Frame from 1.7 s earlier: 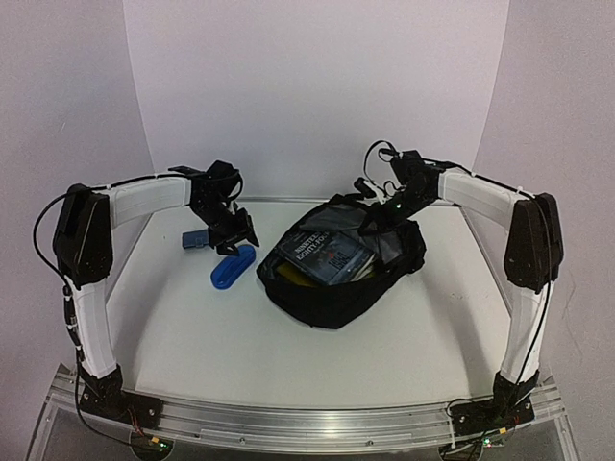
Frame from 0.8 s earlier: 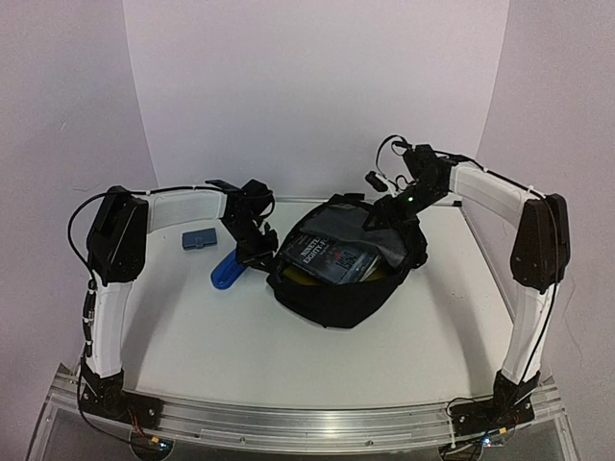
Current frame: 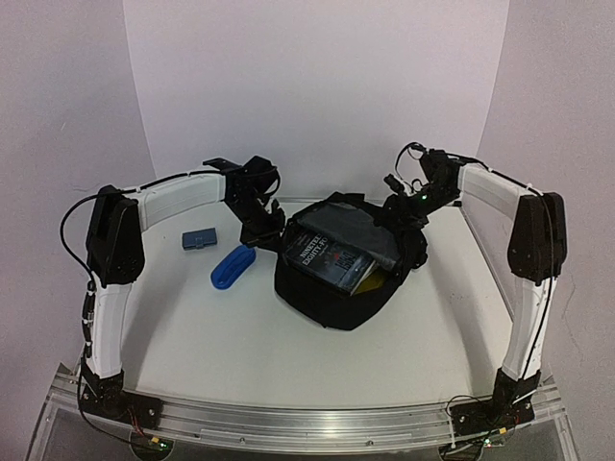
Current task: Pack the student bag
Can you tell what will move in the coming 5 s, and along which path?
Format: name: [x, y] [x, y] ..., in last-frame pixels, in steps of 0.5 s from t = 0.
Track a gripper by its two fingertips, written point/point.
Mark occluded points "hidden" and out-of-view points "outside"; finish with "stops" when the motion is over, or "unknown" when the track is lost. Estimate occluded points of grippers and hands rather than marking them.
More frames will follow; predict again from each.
black backpack: [347, 262] [347, 262] [346, 262] [343, 263] [339, 263] [325, 259] [315, 258] stops
robot's left gripper: [283, 250]/[283, 250] [283, 250]/[283, 250] [281, 249]/[281, 249] [279, 246]/[279, 246] [265, 247]/[265, 247] [243, 232]/[244, 231] [215, 206]/[232, 196] [212, 266]/[221, 258] [243, 252]/[256, 240] [240, 259]/[257, 246] [240, 256]/[247, 252]
robot's right gripper: [371, 221]/[382, 228] [367, 226]/[379, 234] [375, 230]/[385, 237] [372, 231]/[372, 231] [337, 258]/[339, 253] [380, 202]/[388, 207] [388, 217]/[396, 225] [314, 212]/[318, 210] [281, 241]/[286, 239] [272, 253]/[278, 251] [253, 260]/[262, 255]

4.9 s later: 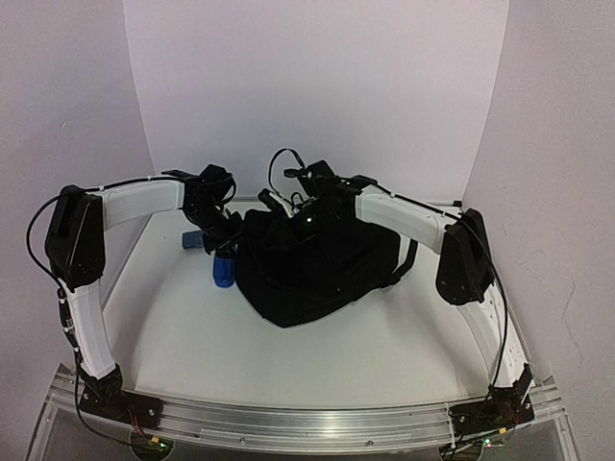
robot's left gripper: [240, 258]/[251, 251] [232, 259]/[249, 249] [239, 258]/[249, 252] [236, 249]/[236, 249] [236, 247]/[236, 247] [223, 231]/[240, 221] [317, 235]/[331, 233] [344, 263]/[355, 262] [345, 271]/[357, 270] [350, 273]/[350, 273] [328, 283]/[328, 283]
robot's right gripper: [257, 255]/[265, 252] [256, 268]/[265, 263] [254, 266]/[265, 260] [259, 276]/[272, 261] [267, 285]/[278, 260] [307, 211]/[317, 201] [387, 223]/[401, 231] [385, 243]/[399, 251] [375, 244]/[389, 253] [373, 248]/[383, 254] [377, 243]/[377, 243]

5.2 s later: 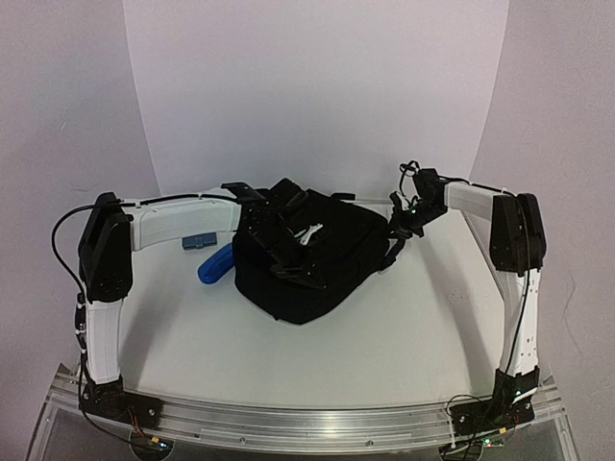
black backpack: [308, 252] [312, 252] [318, 253] [329, 253] [339, 253] [342, 253] [343, 253] [349, 251] [359, 248] stops
robot's left gripper: [324, 287]/[324, 287] [344, 268]/[344, 268] [343, 273]/[343, 273] [327, 280]/[327, 280] [326, 264]/[326, 264] [337, 258]/[337, 258] [331, 267]/[331, 267] [317, 260]/[317, 260] [315, 250]/[315, 250] [314, 250]/[314, 250] [305, 248]/[305, 248]
robot's right gripper: [379, 235]/[379, 235] [388, 226]/[401, 242] [342, 271]/[353, 283] [363, 275]/[363, 275] [388, 241]/[398, 248] [373, 250]/[379, 236] [354, 290]/[355, 274] [377, 278]/[377, 278] [383, 268]/[387, 242] [336, 284]/[338, 271] [344, 280]/[344, 280]

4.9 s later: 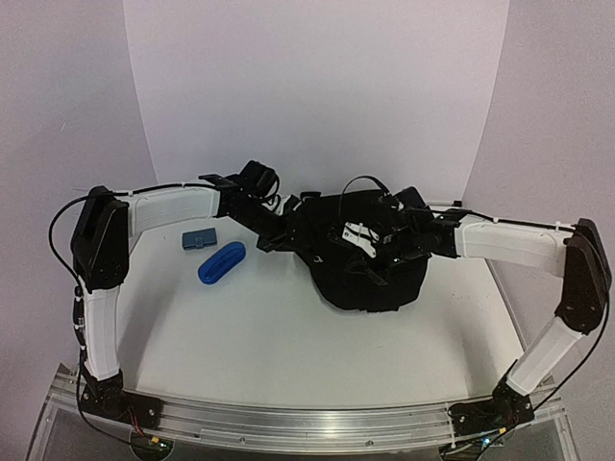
black backpack: [361, 250] [358, 259] [355, 269] [355, 272] [353, 272] [349, 275] [344, 277] [347, 278] [343, 282] [340, 284] [338, 284]
robot's left gripper: [306, 247]/[306, 247] [296, 245]/[296, 245] [269, 235]/[281, 228] [274, 280]/[299, 268] [301, 297]/[303, 296] [278, 241]/[283, 238] [250, 269]/[270, 258] [287, 295]/[293, 292] [270, 224]/[281, 216] [258, 256]/[273, 246] [272, 262]/[287, 253]
robot's right gripper: [341, 277]/[341, 277] [358, 301]/[358, 301] [312, 301]/[314, 278] [340, 194]/[358, 184] [351, 228]/[366, 225] [379, 268]/[390, 271] [373, 204]/[389, 204] [377, 251]/[389, 253] [372, 302]/[379, 303] [345, 260]/[353, 254] [296, 284]/[315, 273]

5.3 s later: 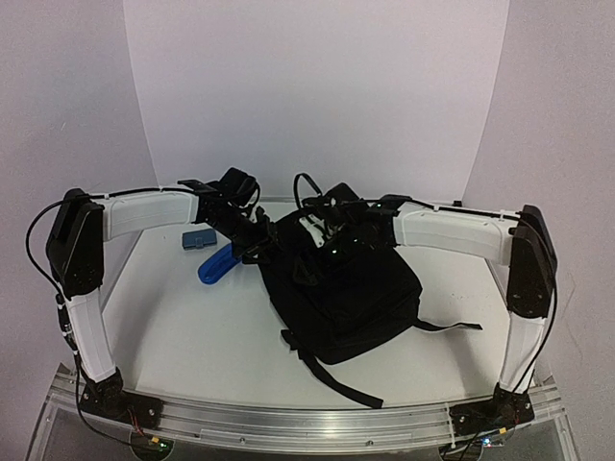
black backpack: [338, 284] [338, 284] [338, 284] [338, 284] [338, 284] [338, 284] [342, 282] [351, 280] [347, 282] stops
robot's left gripper: [271, 261]/[286, 252] [268, 264]/[284, 255] [268, 264]/[283, 255] [267, 266]/[284, 257] [268, 275]/[283, 265] [274, 275]/[274, 275] [277, 273]/[277, 273] [312, 297]/[313, 297] [310, 262]/[332, 259] [327, 262]/[356, 264] [329, 266]/[350, 273]
robot's right gripper: [290, 288]/[312, 277] [309, 297]/[321, 290] [326, 286]/[338, 279] [306, 297]/[319, 292] [316, 291]/[316, 291] [348, 260]/[348, 260] [376, 237]/[376, 237] [358, 222]/[358, 222] [357, 211]/[377, 209] [376, 237]/[395, 240] [384, 256]/[409, 257]

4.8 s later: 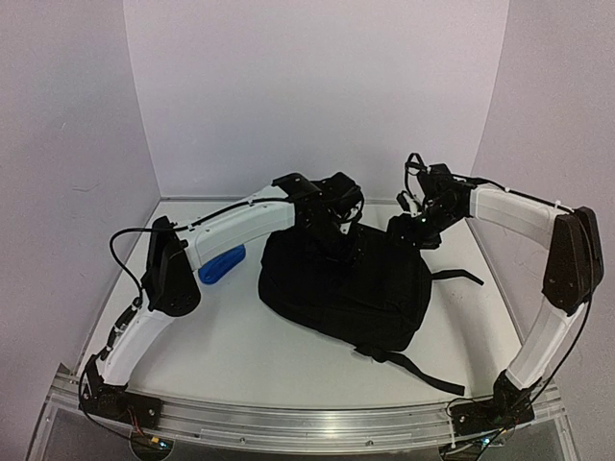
black backpack: [347, 282] [343, 283] [318, 284] stops
robot's left gripper: [332, 261]/[360, 268] [330, 277]/[330, 277] [310, 275]/[310, 275] [312, 279]/[312, 279] [317, 281]/[317, 281] [317, 282]/[318, 282] [317, 282]/[317, 282] [313, 282]/[317, 281] [299, 272]/[322, 261] [193, 236]/[225, 219] [186, 255]/[219, 255]
robot's right gripper: [378, 247]/[399, 250] [387, 268]/[408, 268] [356, 235]/[372, 236] [335, 245]/[352, 244] [321, 267]/[338, 268] [314, 266]/[331, 264] [326, 264]/[326, 264] [328, 243]/[328, 243] [332, 248]/[332, 248] stops

